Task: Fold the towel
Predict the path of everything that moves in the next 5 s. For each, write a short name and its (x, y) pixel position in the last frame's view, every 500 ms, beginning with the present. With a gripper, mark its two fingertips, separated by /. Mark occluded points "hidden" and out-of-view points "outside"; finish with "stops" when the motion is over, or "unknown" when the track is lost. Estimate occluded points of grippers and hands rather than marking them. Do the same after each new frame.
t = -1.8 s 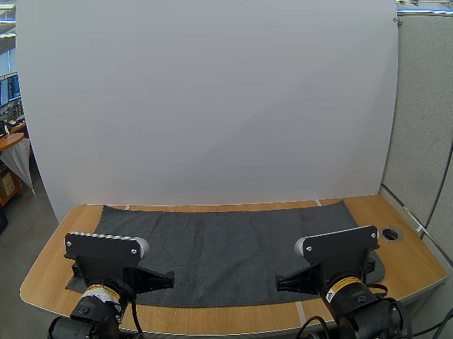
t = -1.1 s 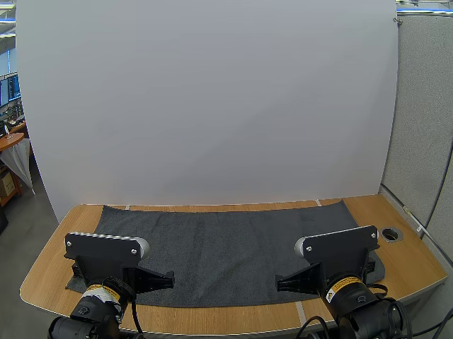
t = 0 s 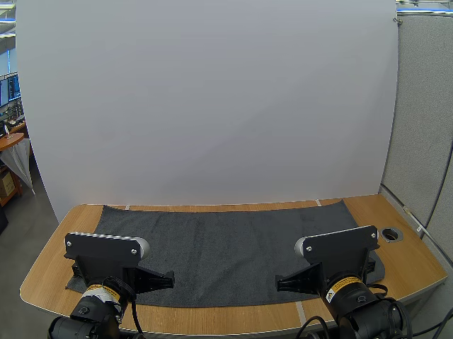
robot's left gripper: (135, 250)/(135, 250) (135, 250)/(135, 250) (110, 186)/(110, 186) (102, 183)/(102, 183) (106, 186)/(106, 186) stops
robot's right gripper: (316, 260)/(316, 260) (314, 260)/(314, 260) (327, 214)/(327, 214) (346, 200)/(346, 200) (345, 209)/(350, 209) (326, 208)/(371, 204) (339, 177)/(385, 176) (330, 189)/(369, 187) (335, 200)/(373, 197) (373, 211)/(406, 208) (367, 227)/(394, 222)

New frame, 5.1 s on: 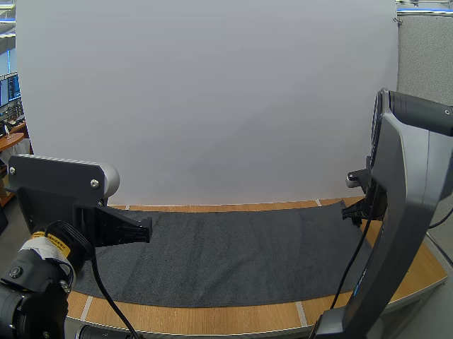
dark gray towel: (226, 255) (226, 255) (226, 255) (226, 255) (226, 255) (226, 255) (226, 255) (226, 255) (226, 255) (216, 253) (205, 252)
robot's right gripper: (365, 228)/(392, 223) (351, 234)/(377, 232) (349, 239)/(374, 237) (349, 239)/(374, 237) (349, 239)/(374, 237) (363, 225)/(388, 229) (354, 232)/(377, 237) (345, 232)/(359, 237) (346, 235)/(347, 236) (326, 204)/(326, 204) (296, 181)/(296, 181)

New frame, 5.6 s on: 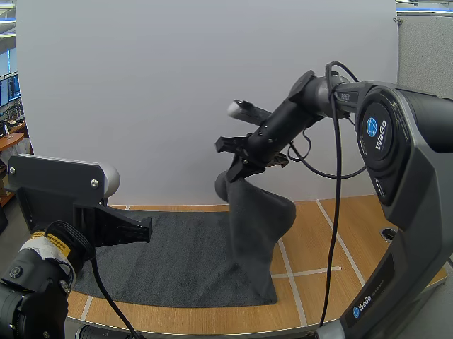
dark gray towel: (190, 249) (183, 246) (179, 246) (166, 249) (163, 252) (159, 256) (156, 258) (153, 259) (152, 259) (149, 258) (147, 258)
robot's left gripper: (106, 187)/(106, 187) (106, 187)/(106, 187) (106, 187)/(106, 187) (106, 187)/(106, 187) (106, 187)/(106, 187) (106, 187)/(106, 187) (106, 187)/(106, 187) (106, 187)/(106, 187) (106, 187)/(106, 187) (106, 187)/(106, 187) (90, 199)/(90, 199)
robot's right gripper: (233, 177)/(234, 177) (216, 163)/(217, 163) (214, 160)/(215, 160) (174, 166)/(175, 166) (152, 189)/(153, 189) (139, 207)/(140, 207) (127, 195)/(128, 195) (103, 214)/(104, 214) (97, 224)/(97, 224) (90, 230)/(91, 230) (80, 225)/(81, 225)

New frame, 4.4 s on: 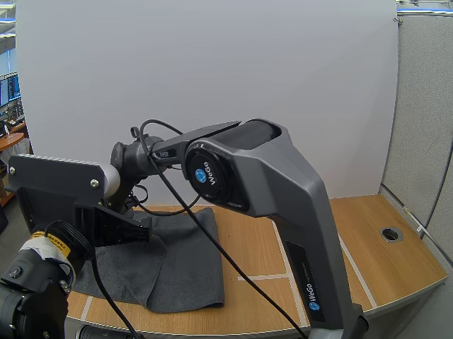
robot's left gripper: (106, 187)/(106, 187) (105, 188)/(105, 188) (82, 204)/(82, 204) stops
robot's right gripper: (94, 228)/(95, 228) (81, 228)/(81, 228) (81, 223)/(82, 223) (81, 222)/(82, 222) (84, 220)/(85, 220) (88, 228)/(88, 228) (86, 234)/(93, 231) (74, 229)/(98, 218) (75, 196)/(97, 186) (120, 147)/(120, 147) (166, 99)/(166, 99)

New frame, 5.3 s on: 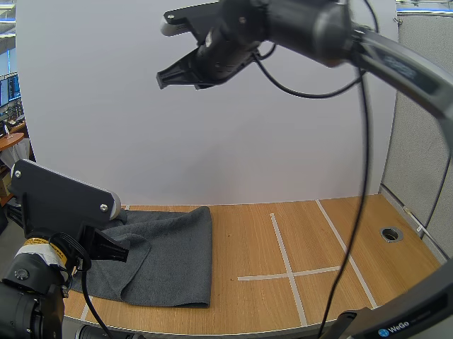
robot's left gripper: (82, 204)/(82, 204) (82, 203)/(82, 203) (98, 196)/(98, 196) (104, 154)/(104, 154) (127, 187)/(127, 187) (136, 209)/(153, 223) (121, 222)/(137, 236) (121, 229)/(134, 243) (125, 219)/(135, 236) (133, 225)/(138, 243) (137, 228)/(141, 246)
robot's right gripper: (201, 83)/(201, 83) (239, 99)/(239, 99) (285, 158)/(285, 158) (315, 166)/(315, 166) (317, 168)/(317, 168) (318, 173)/(318, 173) (319, 176)/(319, 176) stops

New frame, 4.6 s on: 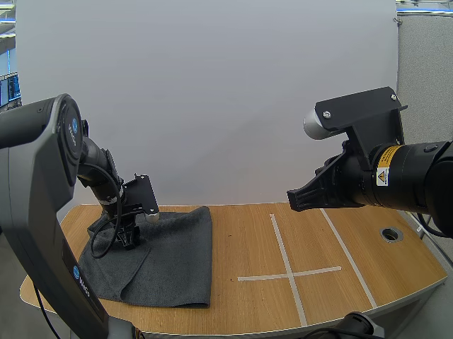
robot's left gripper: (134, 225)/(139, 244) (139, 230)/(142, 247) (142, 236)/(144, 251) (143, 241)/(143, 242) (127, 243)/(127, 244) (93, 261)/(93, 261) (79, 252)/(80, 253) (78, 258)/(78, 258) (70, 267)/(70, 267) (75, 277)/(75, 277) (75, 277)/(75, 277)
robot's right gripper: (320, 177)/(320, 177) (320, 177)/(320, 177) (320, 177)/(320, 177) (320, 177)/(320, 177) (320, 177)/(320, 177) (320, 177)/(320, 177) (320, 177)/(320, 177) (320, 177)/(320, 177) (319, 178)/(319, 178) (332, 178)/(332, 178) (350, 177)/(350, 177)

